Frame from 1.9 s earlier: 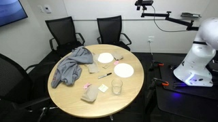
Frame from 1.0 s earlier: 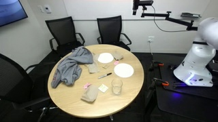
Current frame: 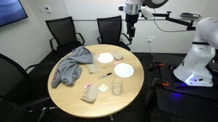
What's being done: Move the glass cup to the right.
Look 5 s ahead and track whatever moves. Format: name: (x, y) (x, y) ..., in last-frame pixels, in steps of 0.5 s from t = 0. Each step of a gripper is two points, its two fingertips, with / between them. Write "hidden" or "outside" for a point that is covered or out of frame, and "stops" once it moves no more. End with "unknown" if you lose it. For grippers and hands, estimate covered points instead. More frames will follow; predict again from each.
gripper: (128, 34)/(130, 40) (129, 44)/(132, 51) (128, 53)/(131, 60) (125, 62)/(128, 70) (122, 70)/(123, 79) (118, 74)/(118, 83) (115, 75)/(114, 84) (114, 75)/(114, 84) (114, 75)/(114, 84) (114, 77)/(114, 84) (114, 80)/(114, 82)

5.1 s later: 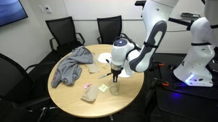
clear glass cup: (114, 87) (113, 86) (108, 76) (102, 60) (102, 49) (105, 46) (109, 44) (113, 44) (115, 45) (117, 45) (121, 46)
gripper: (114, 81)/(114, 81) (113, 80)/(113, 81) (108, 71)/(108, 72) (103, 55)/(103, 56) (104, 44)/(104, 44) (108, 40)/(108, 41) (112, 41)/(112, 41) (116, 41)/(116, 42) (118, 42)/(118, 42) (119, 43)/(119, 43) (124, 44)/(123, 44)

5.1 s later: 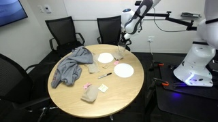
clear glass cup: (122, 47) (126, 50) (129, 51) (128, 52) (128, 54) (128, 55) stops
gripper: (125, 44)/(125, 44) (129, 46)/(129, 46) (133, 47)/(132, 48) (132, 49)/(132, 49) (132, 51)/(132, 51) (132, 53)/(132, 53) (131, 53)/(130, 54) (132, 51)/(127, 51) (134, 45)/(126, 46) (130, 42)/(123, 44) (125, 43)/(120, 46)

